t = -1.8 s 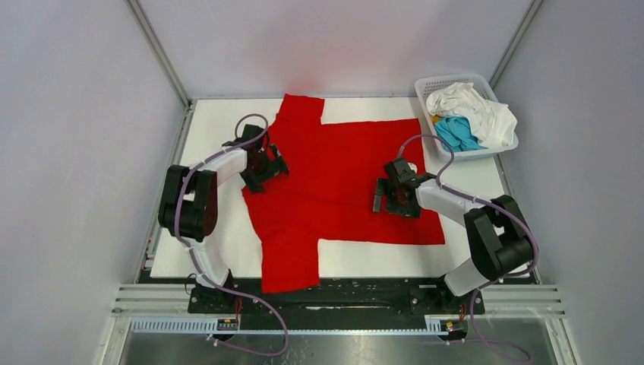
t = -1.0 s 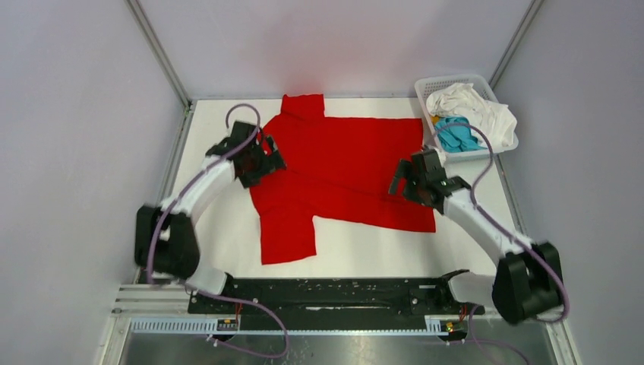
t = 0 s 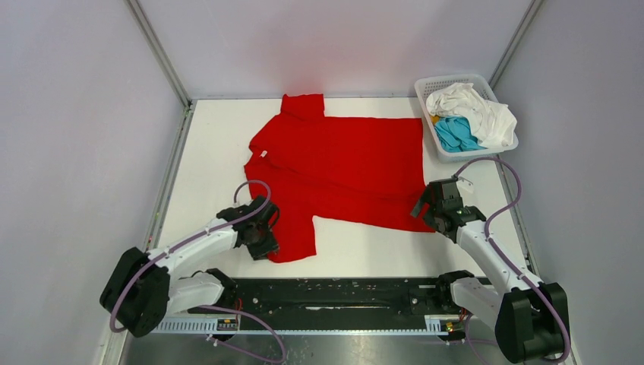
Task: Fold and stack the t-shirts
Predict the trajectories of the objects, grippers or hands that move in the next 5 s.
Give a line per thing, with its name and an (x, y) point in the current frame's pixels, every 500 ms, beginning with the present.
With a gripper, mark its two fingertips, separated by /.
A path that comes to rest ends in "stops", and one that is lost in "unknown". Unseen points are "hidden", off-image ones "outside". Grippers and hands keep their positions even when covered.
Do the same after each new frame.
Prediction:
red t-shirt: (333, 176) (333, 176) (333, 177) (333, 181) (336, 190) (339, 190) (339, 182) (340, 174) (340, 168) stops
robot's left gripper: (268, 256)/(275, 253) (275, 253)/(275, 252) (273, 257)/(274, 256) (270, 265)/(271, 265) (268, 280)/(269, 280) (281, 264)/(282, 263) (292, 202)/(293, 201) (280, 159)/(280, 159) (278, 139)/(279, 139) (273, 120)/(293, 111) (275, 163)/(296, 150)
robot's right gripper: (417, 213)/(443, 228) (423, 217)/(443, 233) (421, 221)/(429, 228) (426, 233)/(426, 233) (426, 256)/(426, 256) (425, 253)/(425, 253) (424, 230)/(424, 230) (427, 213)/(427, 213) (427, 195)/(427, 195) (422, 178)/(437, 188) (384, 185)/(409, 194)

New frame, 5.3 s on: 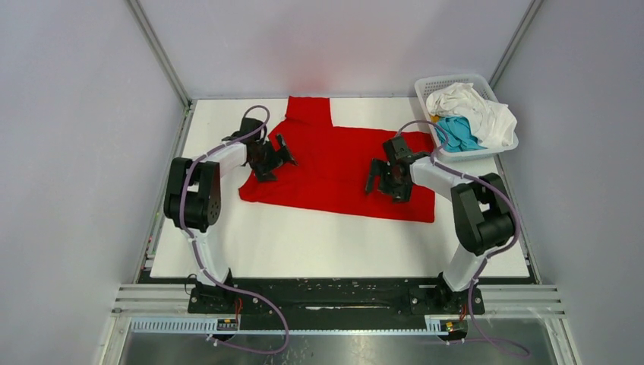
red t-shirt: (339, 167) (333, 185) (329, 208) (328, 218) stops
robot's left gripper: (277, 178)/(297, 165) (269, 208)/(289, 192) (255, 243)/(275, 224) (249, 246)/(270, 226) (252, 170)/(275, 153) (269, 134)/(291, 125) (279, 135)/(296, 127) (282, 142)/(289, 141) (285, 145)/(285, 145) (290, 141)/(290, 141) (286, 148)/(287, 148)
robot's right gripper: (367, 194)/(392, 201) (364, 221)/(390, 226) (365, 241)/(391, 247) (371, 245)/(397, 251) (382, 199)/(407, 209) (383, 205)/(407, 214) (384, 207)/(408, 215) (385, 208)/(409, 216) (390, 182)/(417, 184) (396, 158)/(410, 139) (402, 175)/(414, 160)

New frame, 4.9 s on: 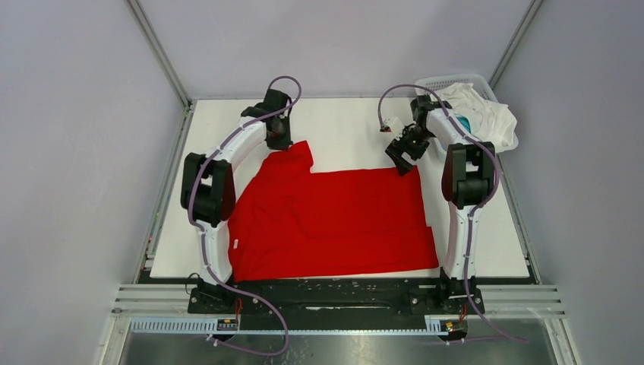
red t-shirt: (328, 219) (328, 219) (328, 218) (328, 218) (328, 220) (329, 226) (330, 234) (331, 237) stops
robot's left gripper: (286, 149)/(287, 149) (285, 145)/(285, 145) (284, 147)/(284, 147) (284, 148)/(285, 148) (284, 155)/(285, 155) (277, 173)/(278, 173) (268, 188)/(269, 188) (259, 205)/(260, 205) (255, 217)/(255, 216) (251, 244)/(259, 240) (256, 240)/(282, 227)
robot's right gripper: (401, 175)/(412, 159) (405, 179)/(416, 165) (407, 174)/(411, 169) (407, 175)/(407, 175) (407, 181)/(407, 180) (414, 192)/(415, 191) (421, 193)/(422, 193) (420, 200)/(421, 199) (429, 219)/(430, 218) (418, 241)/(438, 222) (411, 204)/(441, 192)

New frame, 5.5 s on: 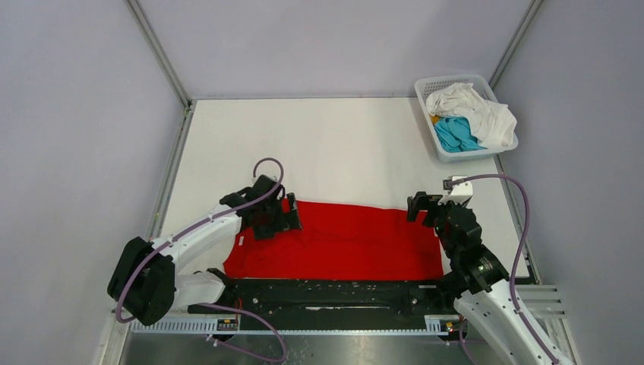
red t-shirt: (333, 240) (333, 240) (333, 240) (334, 231) (336, 213) (334, 187) (333, 186) (333, 186) (333, 186) (334, 189) (334, 197)
robot's left gripper: (274, 236)/(301, 228) (286, 247)/(313, 245) (297, 277)/(323, 287) (281, 225)/(306, 214) (310, 164)/(330, 149) (348, 122)/(356, 104) (339, 120)/(356, 105) (303, 216)/(328, 213) (298, 264)/(315, 264) (313, 262)/(314, 261) (302, 277)/(303, 277)
robot's right gripper: (408, 198)/(438, 197) (407, 199)/(436, 199) (405, 200)/(434, 199) (383, 216)/(409, 218) (367, 225)/(392, 228) (317, 249)/(339, 240) (346, 230)/(371, 223) (360, 250)/(380, 247) (359, 251)/(375, 249) (371, 254)/(372, 253) (374, 273)/(374, 273)

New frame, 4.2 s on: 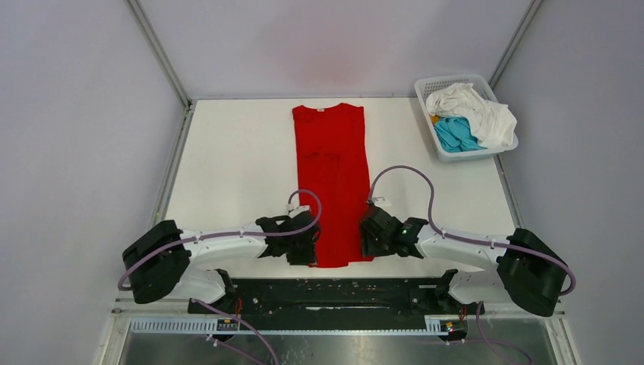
red t-shirt: (333, 186) (334, 193) (335, 200) (334, 185) (335, 174) (334, 170) (334, 169) (334, 169) (334, 169) (336, 182) (335, 208)
robot's left gripper: (309, 263)/(315, 262) (306, 267)/(307, 267) (306, 277)/(307, 277) (312, 228)/(313, 228) (307, 187)/(308, 187) (305, 177)/(306, 176) (295, 172)/(316, 164) (285, 220)/(303, 214) (303, 220)/(307, 218) (306, 224)/(307, 224) (304, 264)/(304, 264)
robot's right gripper: (362, 251)/(375, 250) (373, 259)/(373, 259) (371, 275)/(371, 275) (363, 243)/(363, 243) (365, 198)/(365, 198) (365, 181)/(365, 181) (357, 172)/(377, 176) (364, 216)/(382, 220) (363, 219)/(370, 222) (367, 227)/(367, 227) (372, 268)/(372, 268)

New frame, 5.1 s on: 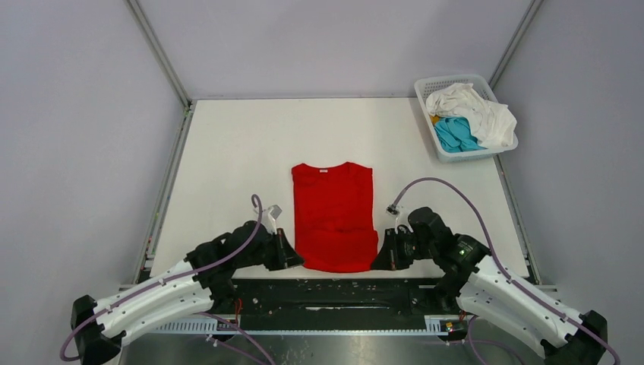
red t-shirt: (334, 217) (332, 202) (328, 197) (330, 194) (332, 192) (332, 192) (314, 178) (269, 146) (235, 129) (226, 127) (224, 128)
robot's left gripper: (303, 260)/(304, 260) (295, 208)/(296, 208) (290, 176)/(291, 176) (303, 159)/(304, 158) (297, 153)/(317, 147) (299, 178)/(314, 175) (294, 169)/(295, 168) (238, 129)/(238, 129) (200, 118)/(202, 118) (183, 112)/(208, 109) (232, 119)/(259, 110)
robot's right gripper: (371, 266)/(371, 266) (363, 220)/(363, 220) (366, 194)/(366, 194) (371, 178)/(371, 178) (370, 156)/(385, 169) (380, 183)/(397, 196) (387, 187)/(407, 197) (404, 188)/(428, 197) (404, 190)/(428, 199) (403, 192)/(428, 201) (406, 188)/(431, 197)

